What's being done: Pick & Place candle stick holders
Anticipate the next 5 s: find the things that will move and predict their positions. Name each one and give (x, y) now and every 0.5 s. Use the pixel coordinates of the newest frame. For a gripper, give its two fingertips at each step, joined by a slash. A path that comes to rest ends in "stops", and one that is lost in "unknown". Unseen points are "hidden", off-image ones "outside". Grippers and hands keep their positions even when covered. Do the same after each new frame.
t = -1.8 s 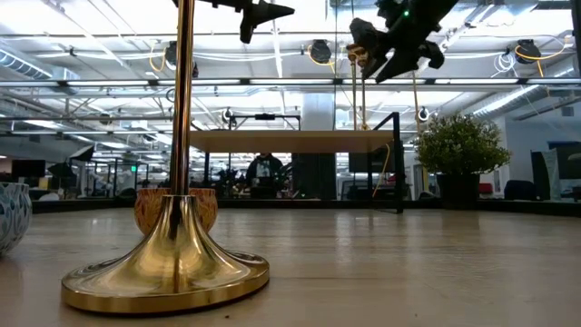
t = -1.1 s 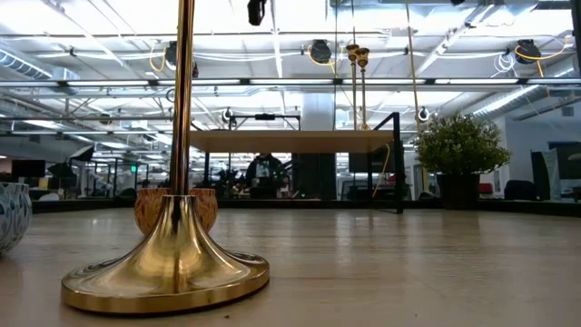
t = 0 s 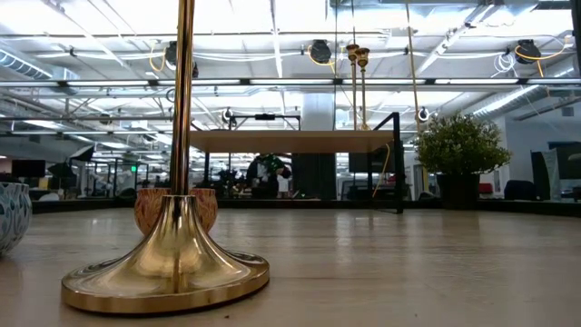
robot's left gripper: outside outside outside outside (155, 153)/(146, 122) (171, 173)/(179, 150) (183, 182)/(208, 159) (195, 172)/(225, 161) (167, 185)/(202, 181) (154, 203)/(190, 200) (182, 202)/(172, 204)
robot's right gripper: outside outside outside/(397, 10) outside/(379, 24) outside/(381, 23) outside/(387, 19) stops

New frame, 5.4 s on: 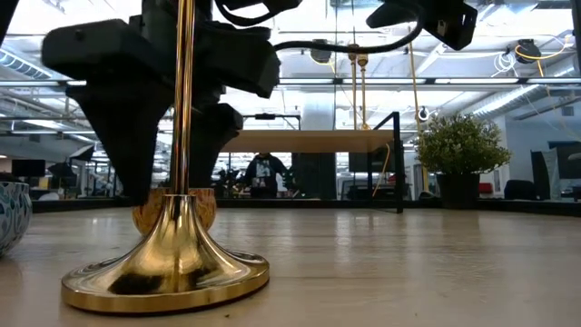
orange patterned candle cup: (174, 214) (173, 214) (168, 214) (165, 213) (164, 213) (161, 213) (174, 205) (202, 173) (216, 107) (186, 105) (190, 101)
robot's left gripper: (195, 203)/(138, 204) (207, 203)/(154, 203) (177, 230)/(121, 235) (178, 231)/(119, 235) (188, 233)/(128, 234) (184, 233)/(139, 231) (180, 224)/(142, 224) (211, 190)/(188, 186) (216, 130)/(210, 117) (190, 121)/(188, 112) (190, 115)/(190, 107)
robot's right gripper: outside/(380, 24) outside/(373, 21) outside/(372, 20) outside/(367, 25) stops

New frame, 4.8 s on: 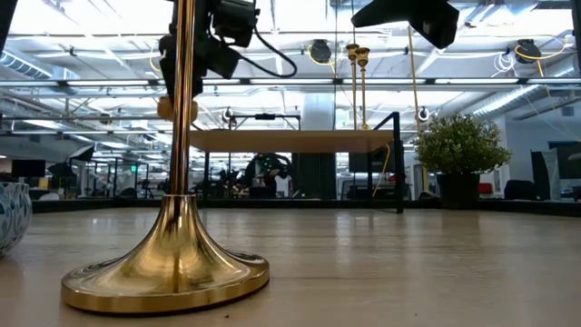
orange patterned candle cup: (178, 108) (208, 90) (242, 110) (238, 113) (234, 116) (227, 121) (220, 127) stops
robot's left gripper: (179, 124)/(176, 116) (207, 103)/(215, 94) (233, 122)/(256, 113) (223, 125)/(249, 120) (220, 126)/(247, 121) (216, 127)/(243, 124) (206, 137)/(234, 136) (205, 138)/(234, 138) (201, 126)/(230, 125) stops
robot's right gripper: outside/(365, 23) (352, 1)/(358, 26) outside/(356, 18) outside/(359, 13) outside/(361, 6) outside/(368, 4) outside/(373, 8) stops

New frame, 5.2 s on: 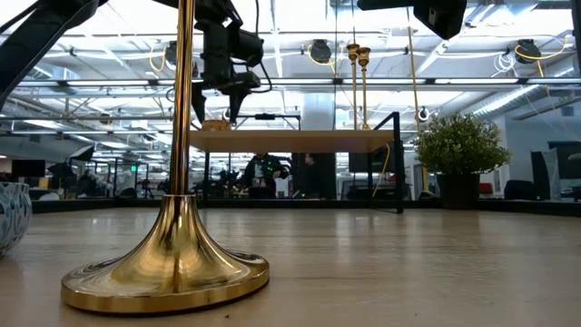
robot's left gripper: (201, 125)/(231, 122) (204, 108)/(232, 100) (227, 103)/(228, 103) (228, 109)/(228, 108) (225, 113)/(225, 113) (225, 122)/(225, 122) (225, 123)/(225, 123) (222, 124)/(222, 124) (220, 125)/(220, 125) (221, 124)/(221, 124) (221, 85)/(221, 85)
robot's right gripper: outside/(372, 7) outside/(372, 7) outside outside outside/(359, 3) outside/(357, 4) stops

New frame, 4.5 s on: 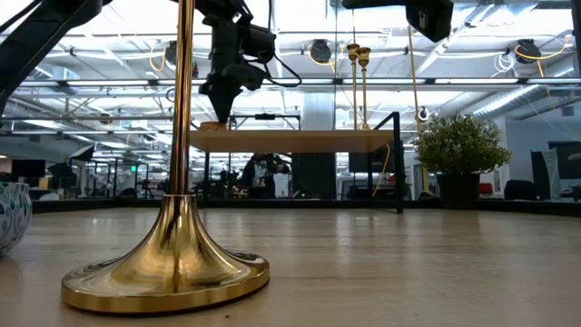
robot's left gripper: (221, 124)/(221, 124) (221, 85)/(221, 85) (209, 2)/(209, 2) outside outside outside outside outside (124, 103)/(24, 36) (199, 133)/(160, 98) (160, 123)/(99, 75)
robot's right gripper: outside/(356, 6) outside/(356, 6) outside outside outside outside outside outside outside outside outside

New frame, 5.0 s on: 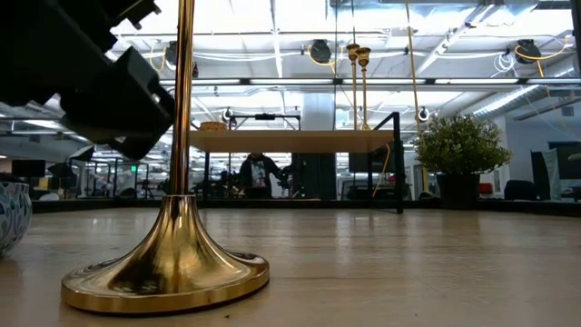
tall gold candlestick holder: (177, 168) (160, 168) (143, 168) (118, 82) hidden hidden hidden hidden hidden hidden hidden
robot's left gripper: (160, 123)/(99, 75) (226, 102)/outside (198, 144)/(135, 79) (171, 64)/(166, 57) outside outside outside outside outside outside outside

